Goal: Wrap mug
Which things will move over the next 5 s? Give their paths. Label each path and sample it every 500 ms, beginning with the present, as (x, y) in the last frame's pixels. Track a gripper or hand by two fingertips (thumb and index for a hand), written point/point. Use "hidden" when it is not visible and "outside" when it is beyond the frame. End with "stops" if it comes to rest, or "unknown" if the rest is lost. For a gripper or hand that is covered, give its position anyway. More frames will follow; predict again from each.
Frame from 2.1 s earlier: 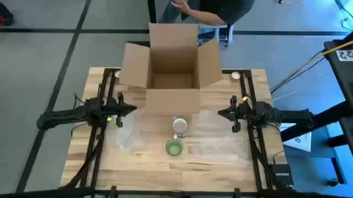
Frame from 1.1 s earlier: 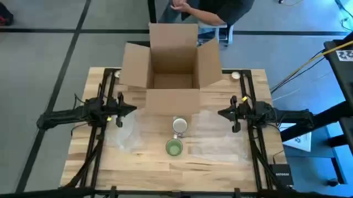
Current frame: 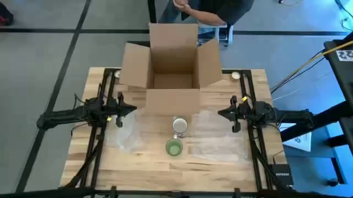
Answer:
left gripper: (137, 108)/(137, 107) (135, 105)/(135, 103) (132, 101)/(132, 100) (130, 106)/(130, 104) (122, 111)/(122, 106) (118, 116)/(118, 109) (120, 118)/(121, 114) (128, 119)/(128, 116) (129, 118)/(129, 116) (131, 117)/(131, 115) (133, 116)/(133, 114)
right gripper: (218, 112)/(218, 113) (218, 112)/(218, 113) (218, 112)/(218, 113) (218, 112)/(218, 113) (218, 112)/(218, 113) (218, 112)/(218, 113) (218, 112)/(218, 113) (218, 112)/(218, 113) (219, 109)/(219, 110) (225, 103)/(225, 105) (206, 114)/(206, 116)

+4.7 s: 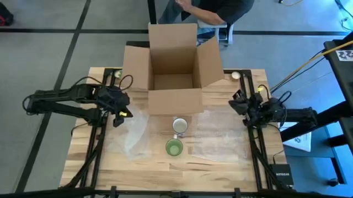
open cardboard box: (173, 69) (173, 69) (169, 71) (166, 72) (165, 69) stops
clear bubble wrap sheet: (130, 134) (131, 133) (133, 134) (134, 135) (134, 136) (134, 144) (135, 163) (137, 176) (137, 179) (134, 175) (135, 175)
left gripper: (133, 117)/(132, 115) (133, 115)/(133, 114) (133, 119)/(133, 117) (134, 121)/(134, 120) (133, 123)/(133, 122) (132, 135)/(133, 134) (133, 158)/(134, 157) (133, 174)/(134, 172) (131, 171)/(132, 169) (125, 159)/(128, 155) (132, 155)/(136, 149)
right gripper: (228, 101)/(228, 103) (190, 123)/(190, 125) (174, 135)/(174, 137) (165, 135)/(165, 136) (170, 124)/(170, 126) (174, 128)/(174, 131) (168, 138)/(168, 140) (164, 143)/(165, 146) stops

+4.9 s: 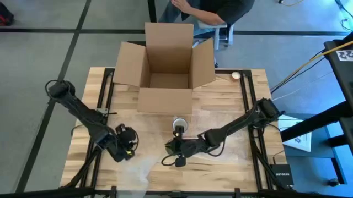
clear bubble wrap sheet: (136, 175) (134, 175) (133, 176) (133, 176) (134, 176) (134, 176) (133, 176) (132, 175) (137, 169) (143, 166) (147, 163)
green mug: (174, 147) hidden hidden hidden hidden hidden hidden (191, 145) stops
left gripper: (130, 156)/(135, 150) (140, 151)/(143, 145) (149, 146)/(151, 140) (148, 143)/(149, 140) (145, 141)/(145, 140) (143, 141)/(143, 139) (140, 140)/(141, 138) (134, 139)/(135, 136) (131, 136)/(132, 134) (131, 136)/(132, 134) (138, 141)/(142, 134)
right gripper: (165, 144)/(165, 147) (157, 146)/(157, 151) (148, 148)/(149, 154) (150, 149)/(151, 156) (154, 150)/(155, 157) (155, 151)/(156, 157) (149, 151)/(150, 156) (147, 152)/(147, 155) (157, 160)/(158, 162) (167, 160)/(168, 162) (151, 148)/(152, 152)

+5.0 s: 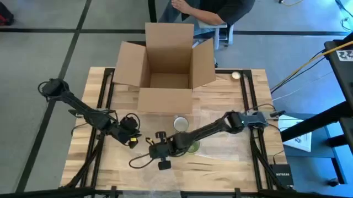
green mug: (191, 144) hidden hidden hidden (191, 144) (191, 144) (190, 144) (188, 143) (178, 143) (157, 144) hidden
left gripper: (138, 141)/(142, 134) (138, 140)/(142, 134) (139, 139)/(141, 134) (143, 139)/(145, 135) (167, 149)/(169, 143) (184, 155)/(189, 146) (184, 152)/(189, 140) (182, 150)/(186, 142) (173, 149)/(176, 144) (153, 150)/(155, 145) (132, 152)/(135, 147)
right gripper: (151, 148)/(152, 152) (161, 148)/(162, 152) (170, 147)/(172, 153) (181, 148)/(182, 155) (200, 157)/(199, 161) (211, 161)/(210, 163) (210, 162)/(209, 164) (209, 161)/(208, 163) (208, 161)/(208, 163) (207, 162)/(207, 164) (199, 162)/(199, 164)
hand on the left: (175, 1)/(172, 3) (175, 1)/(172, 3) (175, 1)/(172, 3) (175, 1)/(172, 3) (175, 1)/(172, 3) (175, 1)/(172, 3) (176, 2)/(173, 4) (177, 3)/(174, 6) (183, 4)/(180, 7) (195, 3)/(194, 7) (207, 21)/(202, 25)
hand on the right: (177, 1)/(172, 1) (177, 1)/(171, 1) (176, 1)/(171, 1) (176, 1)/(170, 2) (176, 1)/(170, 1) (176, 1)/(171, 1) (177, 1)/(172, 2) (179, 1)/(173, 3) (185, 1)/(179, 3) (197, 0)/(192, 2) (204, 1)/(200, 3)

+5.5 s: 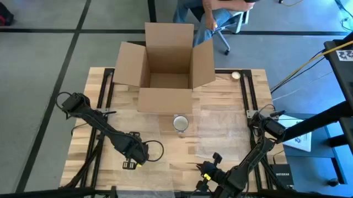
clear bubble wrap sheet: (146, 162) (146, 162) (146, 162) (146, 162) (146, 162) (146, 162) (146, 162) (144, 162) (136, 157) (133, 145) (137, 136)
left gripper: (132, 151)/(134, 146) (132, 151)/(134, 146) (129, 152)/(134, 144) (128, 151)/(133, 142) (128, 151)/(133, 142) (128, 151)/(133, 142) (128, 151)/(133, 142) (127, 151)/(132, 141) (120, 142)/(125, 132) (120, 144)/(126, 134) (126, 150)/(133, 140)
right gripper: (197, 164)/(196, 166) (197, 164)/(196, 167) (191, 175)/(190, 179) (185, 188)/(185, 193) (180, 193)/(181, 197) (174, 195)/(176, 197) (169, 195)/(170, 197) (161, 190)/(162, 192) (149, 157)/(150, 159) (143, 129)/(144, 132) (143, 122)/(144, 125)
hand on the left: (216, 25)/(213, 31) (216, 28)/(213, 33) (215, 35)/(211, 39) (210, 39)/(206, 42) (204, 42)/(200, 45) (198, 47)/(194, 51) (197, 47)/(194, 51) (197, 47)/(193, 51) (198, 47)/(194, 50) (199, 46)/(195, 50) (201, 47)/(197, 51)
hand on the right: (207, 2)/(204, 5) (209, 7)/(205, 10) (209, 13)/(205, 17) (206, 18)/(201, 24) (206, 13)/(199, 19) (208, 3)/(201, 6) (211, 4)/(203, 6) (211, 8)/(202, 13) (208, 10)/(201, 15) (210, 4)/(203, 6) (210, 5)/(203, 9)

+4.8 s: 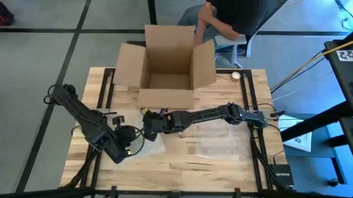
clear bubble wrap sheet: (137, 136) (137, 136) (136, 138) (136, 142) (138, 147) (153, 161) stops
green mug: (132, 144) (132, 144) hidden hidden hidden (157, 166) stops
left gripper: (125, 150)/(131, 140) (129, 152)/(136, 141) (132, 153)/(139, 143) (135, 153)/(140, 145) (140, 156)/(144, 148) (152, 168)/(158, 160) (153, 170)/(159, 161) (136, 170)/(142, 159) (132, 174)/(138, 164) (142, 172)/(146, 163) (147, 170)/(150, 164)
right gripper: (143, 122)/(144, 124) (143, 121)/(144, 126) (149, 130)/(150, 136) (159, 144)/(160, 152) (166, 157)/(168, 166) (172, 163)/(173, 172) (173, 166)/(173, 175) (164, 160)/(164, 170) (153, 160)/(155, 170) stops
hand on the right: (210, 4)/(202, 7) (210, 7)/(204, 12) (208, 10)/(202, 16) (204, 14)/(198, 19) (197, 19)/(192, 24) (198, 21)/(193, 25) (197, 18)/(192, 21) (196, 15)/(191, 19) (198, 13)/(192, 18) (197, 14)/(191, 20) (198, 19)/(193, 23)

